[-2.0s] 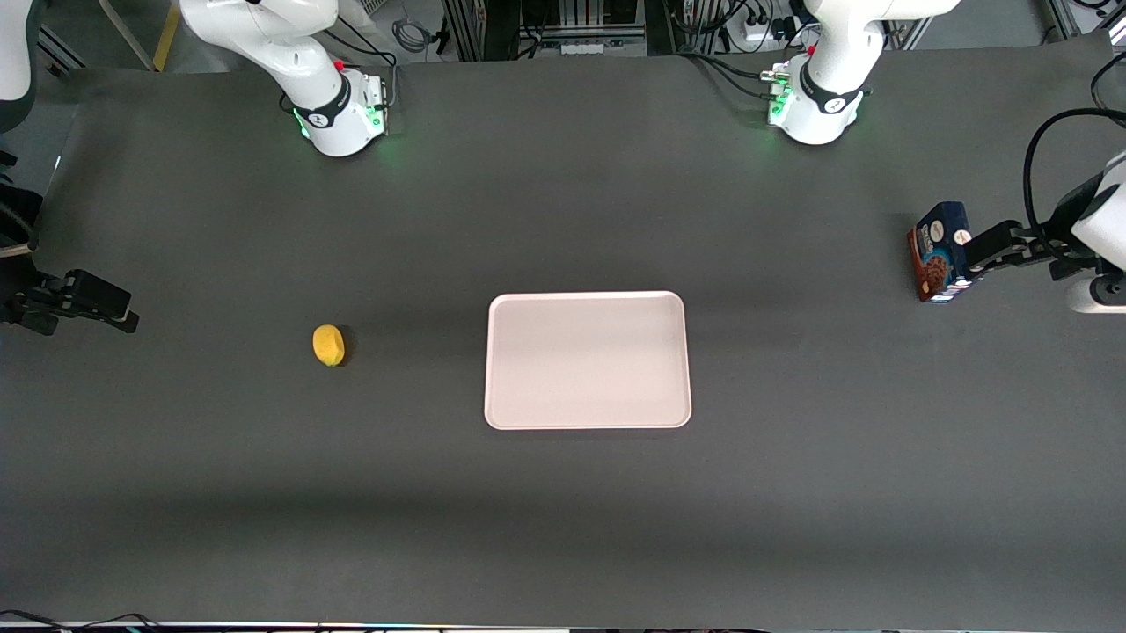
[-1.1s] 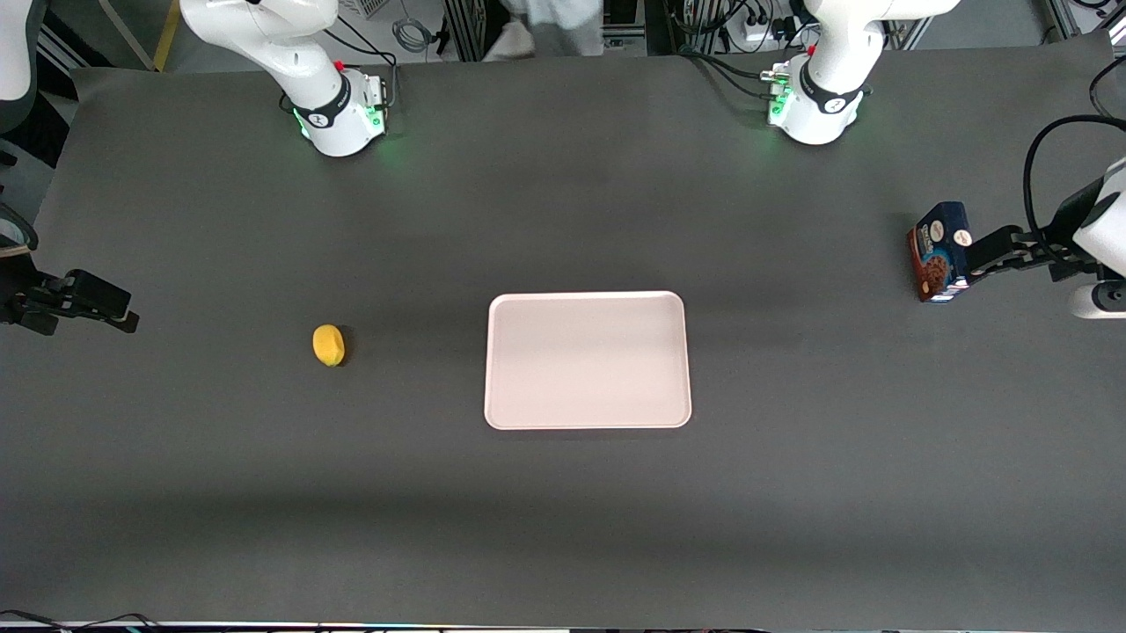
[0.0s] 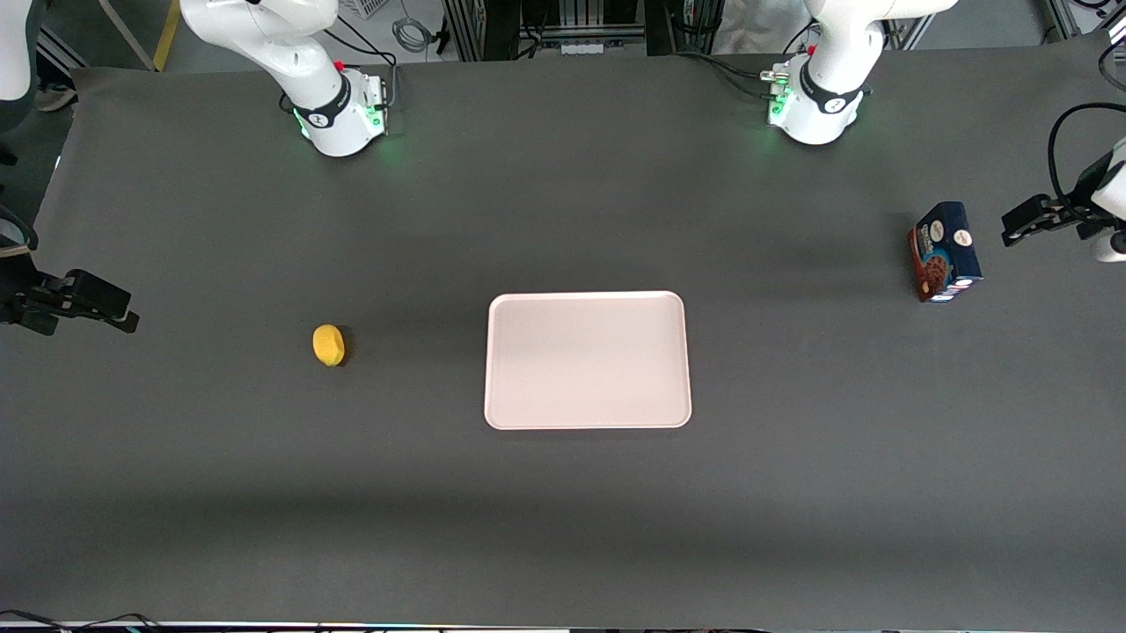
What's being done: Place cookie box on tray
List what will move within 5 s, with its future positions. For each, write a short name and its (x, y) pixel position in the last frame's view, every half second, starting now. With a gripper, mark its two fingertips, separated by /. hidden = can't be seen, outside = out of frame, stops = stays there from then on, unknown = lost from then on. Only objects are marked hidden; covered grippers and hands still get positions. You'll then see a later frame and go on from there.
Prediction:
right gripper: (1006, 241)/(1003, 222) (998, 223)/(994, 204) (984, 220)/(982, 201) (967, 229)/(964, 211) (954, 237)/(950, 220) (946, 239)/(943, 222) (941, 242)/(937, 225) (940, 243)/(936, 225) (940, 242)/(936, 226) (940, 241)/(939, 229) (957, 237)/(955, 226)

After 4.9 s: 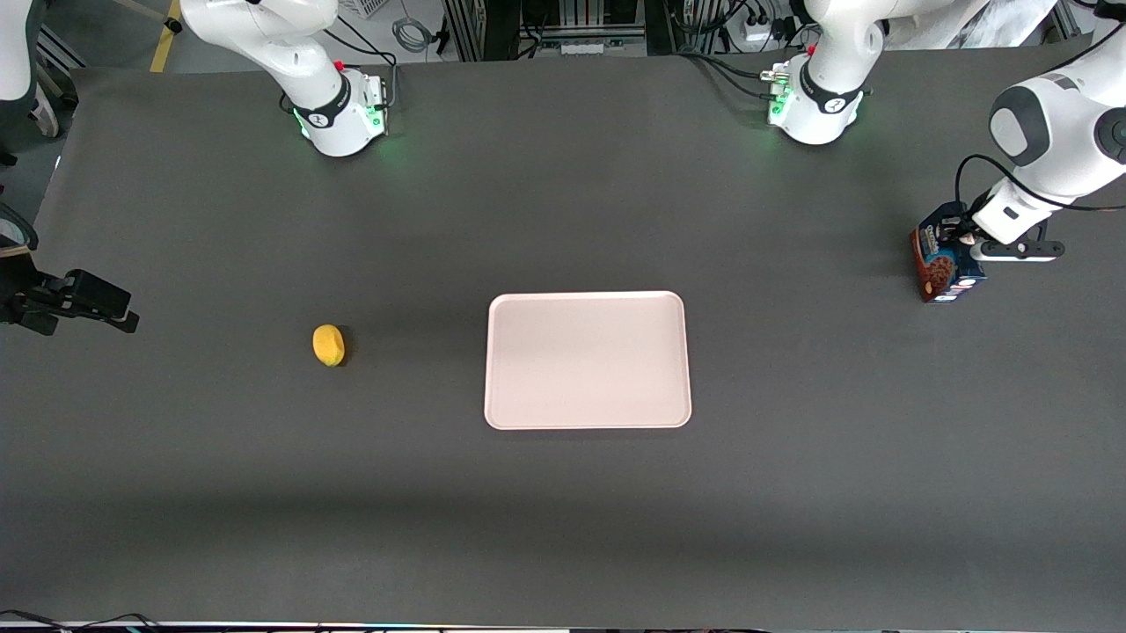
blue cookie box: (947, 251) (1017, 239) (1071, 244) (963, 230) (797, 222) (692, 237) (653, 261) (628, 282) (622, 311) (635, 336) (648, 343)
right gripper: (945, 239)/(943, 229) (1015, 225)/(1011, 215) (1071, 225)/(1068, 213) (955, 209)/(954, 198) (782, 201)/(790, 193) (676, 218)/(689, 212) (639, 243)/(655, 239) (615, 266)/(635, 264) (611, 297)/(632, 297) (624, 326)/(645, 326) (638, 335)/(659, 335)

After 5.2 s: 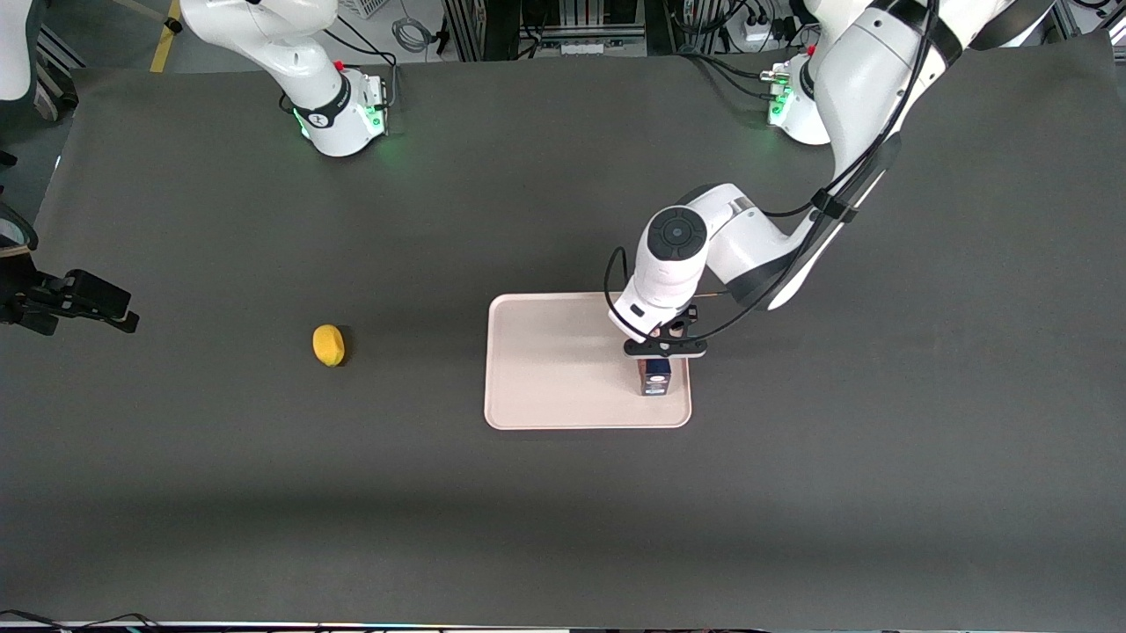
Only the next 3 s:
right gripper: (642, 338)/(663, 338) (643, 339)/(667, 339) (639, 340)/(671, 340) (638, 334)/(672, 334) (674, 284)/(704, 287) (819, 237)/(825, 223) (934, 250)/(926, 224)

